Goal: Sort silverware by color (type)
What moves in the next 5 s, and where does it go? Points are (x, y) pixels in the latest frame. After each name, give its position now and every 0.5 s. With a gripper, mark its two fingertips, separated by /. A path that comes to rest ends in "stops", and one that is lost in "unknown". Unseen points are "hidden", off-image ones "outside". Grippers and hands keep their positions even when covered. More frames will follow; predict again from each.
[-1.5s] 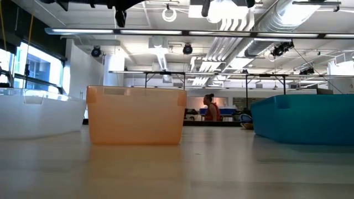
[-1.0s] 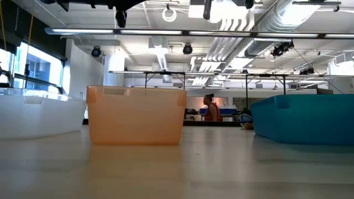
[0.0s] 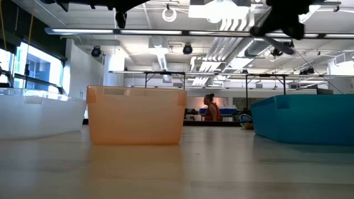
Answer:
robot's right gripper: (261, 37)/(261, 37) (287, 89)/(287, 89) (287, 105)/(287, 105) (286, 110)/(286, 110) (289, 111)/(289, 111) (298, 116)/(302, 117) (290, 105)/(296, 108) (239, 4)/(240, 10) outside stops

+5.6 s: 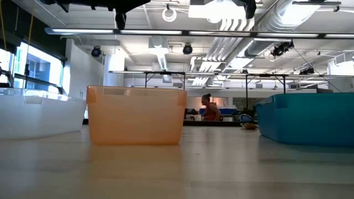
robot's left gripper: outside outside (150, 9)/(150, 8) (115, 76)/(122, 74) (95, 108)/(109, 107) (91, 114)/(106, 112) (89, 122)/(104, 121) (91, 123)/(102, 122) (95, 123)/(96, 123) (96, 121)/(96, 121) (98, 122)/(98, 122)
robot's right gripper: outside outside outside outside outside (220, 3)/(220, 3) stops

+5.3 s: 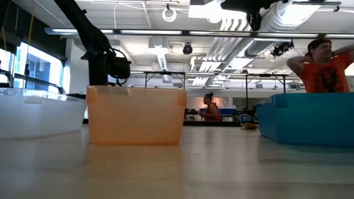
dark metallic spoon: hidden hidden hidden hidden hidden hidden hidden (114, 82) (126, 33) hidden hidden
robot's left gripper: (100, 122)/(100, 122) (98, 122)/(102, 122) (95, 125)/(106, 124) (92, 128)/(100, 128) (95, 129)/(96, 129) (95, 129)/(95, 129) (99, 120)/(99, 120) (105, 98)/(105, 98) (138, 17)/(138, 17) outside outside
robot's right gripper: (221, 8)/(221, 8) (218, 16)/(218, 16) (216, 15)/(216, 15) (216, 15)/(216, 15) (216, 15)/(216, 15) (216, 15)/(216, 15) (216, 15)/(216, 15) (216, 15)/(216, 15) (215, 13)/(215, 13) outside outside

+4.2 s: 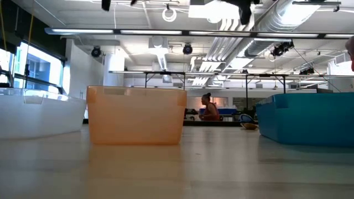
dark metallic spoon: (134, 1) hidden hidden hidden hidden hidden hidden (161, 7) (168, 12) stops
robot's left gripper: outside outside outside outside outside outside outside outside (170, 6)/(170, 6) stops
robot's right gripper: outside outside outside outside outside outside outside outside outside/(172, 7) outside/(172, 6) outside/(169, 0)

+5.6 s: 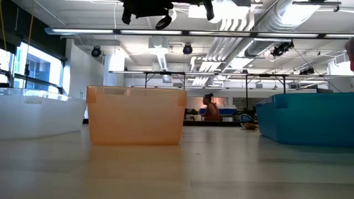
translucent orange bin: (136, 115) (136, 115) (136, 115) (136, 115) (136, 115) (136, 115) (136, 115) (136, 115) (134, 115) (139, 115) (150, 112)
dark metallic spoon: (166, 13) (176, 14) hidden hidden hidden (142, 55) (145, 68) (145, 75) (140, 97) (148, 119) (155, 122)
robot's left gripper: (168, 13)/(172, 6) (138, 4)/outside outside outside stops
robot's right gripper: outside (176, 2)/(176, 2) outside outside outside (137, 42)/(137, 42) (138, 61)/(138, 61) (139, 68)/(139, 68) (130, 86)/(130, 86) (131, 119)/(131, 119) (132, 120)/(132, 120)

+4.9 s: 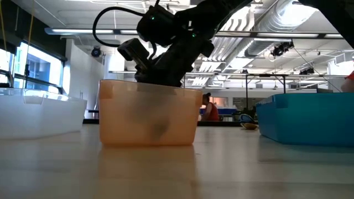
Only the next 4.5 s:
translucent orange bin: (148, 114) (158, 106) (163, 116) stops
dark metallic spoon: (155, 122) hidden (196, 136) stops
robot's right gripper: (132, 119)/(132, 119) (127, 115)/(134, 121) (126, 96)/(135, 104) (166, 62)/(169, 68) outside/(205, 12) outside outside outside outside outside

